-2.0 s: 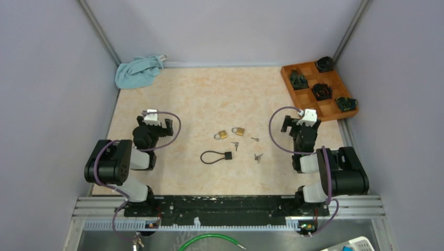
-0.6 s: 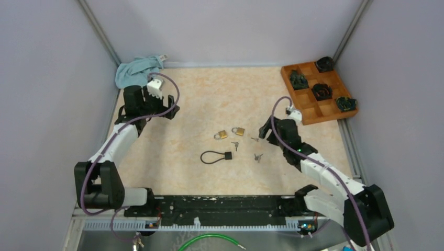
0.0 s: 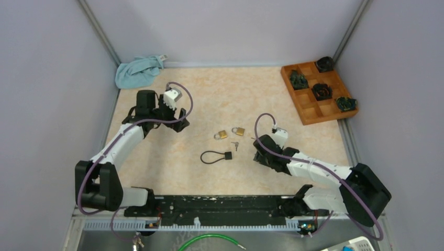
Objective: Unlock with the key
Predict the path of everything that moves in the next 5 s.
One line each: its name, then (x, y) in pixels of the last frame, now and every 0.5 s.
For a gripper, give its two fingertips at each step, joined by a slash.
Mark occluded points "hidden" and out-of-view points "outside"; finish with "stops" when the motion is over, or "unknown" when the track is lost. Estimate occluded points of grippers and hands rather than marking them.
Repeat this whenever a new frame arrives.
bunch of small silver keys: hidden hidden (255, 158) (255, 158) (254, 158) (253, 158) hidden (238, 148) (223, 148) (217, 147) (214, 147)
robot's left gripper: (175, 113)/(188, 123) (178, 116)/(190, 127) (180, 118)/(192, 129) (184, 115)/(195, 127) (184, 116)/(195, 128) (184, 116)/(195, 128) (185, 116)/(196, 129) (202, 127)/(210, 140) (216, 143)/(217, 151) (216, 151)/(215, 155) (214, 148)/(214, 152)
robot's right gripper: (257, 156)/(266, 159) (257, 155)/(259, 156) (255, 150)/(255, 150) (252, 147)/(259, 148) (253, 156)/(259, 157) (251, 155)/(254, 155) (253, 153)/(253, 153) (237, 145)/(237, 145) (221, 145)/(221, 145) (217, 146)/(217, 146) (215, 143)/(215, 143)

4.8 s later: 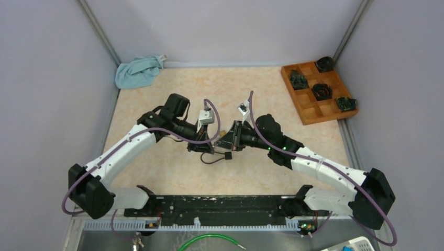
robot's left gripper: (214, 151)/(214, 152) (208, 142)/(209, 156) (206, 139)/(206, 153) (208, 142)/(208, 150) (207, 146)/(207, 148) (206, 148)/(206, 148) (208, 147)/(207, 155) (208, 148)/(208, 149) (207, 148)/(207, 148) (207, 146)/(207, 146) (211, 146)/(211, 146)
robot's right gripper: (215, 143)/(215, 143) (212, 141)/(212, 141) (208, 146)/(209, 146) (207, 145)/(207, 145) (209, 149)/(209, 149) (209, 147)/(209, 147) (208, 146)/(208, 146) (208, 146)/(208, 146) (209, 146)/(209, 146) (210, 142)/(216, 138) (212, 143)/(218, 134)

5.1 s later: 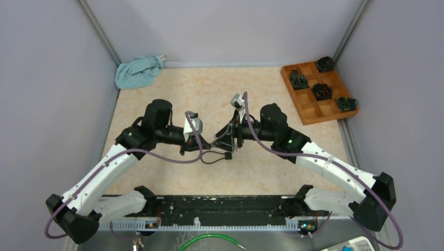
robot's left gripper: (211, 147)/(211, 147) (210, 150)/(210, 150) (209, 152)/(209, 152) (208, 151)/(208, 151) (207, 153)/(207, 153) (206, 153)/(206, 153) (208, 141)/(208, 153) (207, 138)/(208, 147) (212, 142)/(211, 146) stops
robot's right gripper: (211, 143)/(216, 135) (208, 148)/(210, 145) (209, 148)/(209, 148) (210, 150)/(212, 147) (210, 151)/(213, 146) (207, 151)/(207, 150) (214, 150)/(214, 150) (221, 145)/(221, 145) (219, 145)/(219, 144) stops

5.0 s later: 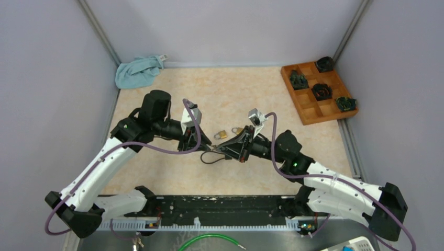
bunch of small silver keys: (213, 148) (212, 148) (212, 148) (209, 142) (209, 144) (209, 145) (209, 145) (210, 145) (211, 145) (218, 142) (234, 141)
robot's left gripper: (211, 144)/(211, 149) (211, 145)/(211, 148) (211, 148)/(211, 148) (204, 138)/(204, 138) (205, 144)/(205, 144) (206, 141)/(206, 141) (206, 141)/(206, 141) (207, 140)/(207, 140) (206, 138)/(206, 138) (208, 132)/(204, 137) (211, 121)/(207, 143)
robot's right gripper: (216, 147)/(216, 146) (215, 147)/(215, 147) (214, 147)/(214, 146) (214, 148)/(221, 137) (213, 137)/(219, 131) (209, 142)/(211, 139) (208, 142)/(208, 141) (207, 141)/(207, 141) (208, 142)/(208, 142) (214, 136)/(214, 136) (230, 135)/(230, 135)

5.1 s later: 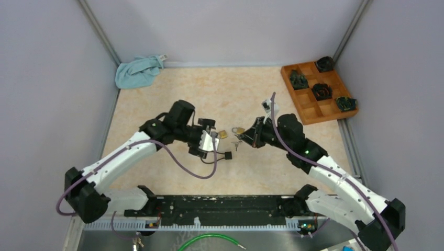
bunch of small silver keys: (239, 140) (260, 135) (263, 137) (263, 136) (264, 134) (266, 132) (268, 132) (268, 133) stops
black cable padlock: (217, 157) hidden (217, 157) (217, 157) hidden hidden hidden hidden hidden (222, 148) (222, 148)
robot's left gripper: (215, 130)/(210, 150) (222, 150)/(218, 166) (227, 149)/(225, 164) (228, 157)/(228, 161) (220, 128)/(220, 128) (220, 155)/(219, 160) (223, 156)/(223, 160) (227, 155)/(227, 157) (228, 155)/(227, 161) (237, 147)/(234, 157) (235, 148)/(232, 158)
robot's right gripper: (239, 135)/(239, 135) (262, 131)/(262, 131) (264, 132)/(264, 132) (264, 131)/(264, 131) (261, 127)/(262, 127) (266, 126)/(266, 126) (270, 128)/(270, 128) stops

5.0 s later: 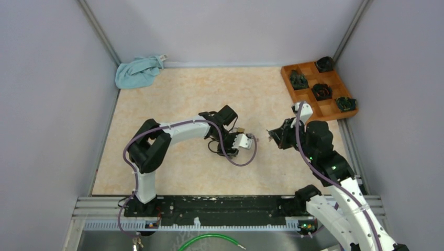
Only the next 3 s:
bunch of small silver keys: (269, 135) (268, 136) (266, 135) (265, 134) (263, 132) (247, 130) (237, 129)
black cable padlock: (222, 148) (220, 149) (216, 145) (210, 130) (203, 115) (207, 116) (209, 117)
robot's left gripper: (235, 149)/(232, 158) (233, 153)/(228, 165) (234, 153)/(226, 164) (232, 158)/(229, 161) (220, 119)/(219, 125) (217, 125)/(217, 132) (221, 118)/(221, 124)
robot's right gripper: (270, 131)/(271, 131) (269, 131)/(270, 131) (268, 131)/(269, 131) (269, 131)/(269, 131) (264, 128)/(264, 128) (249, 126)/(249, 126) (233, 125)/(233, 124)

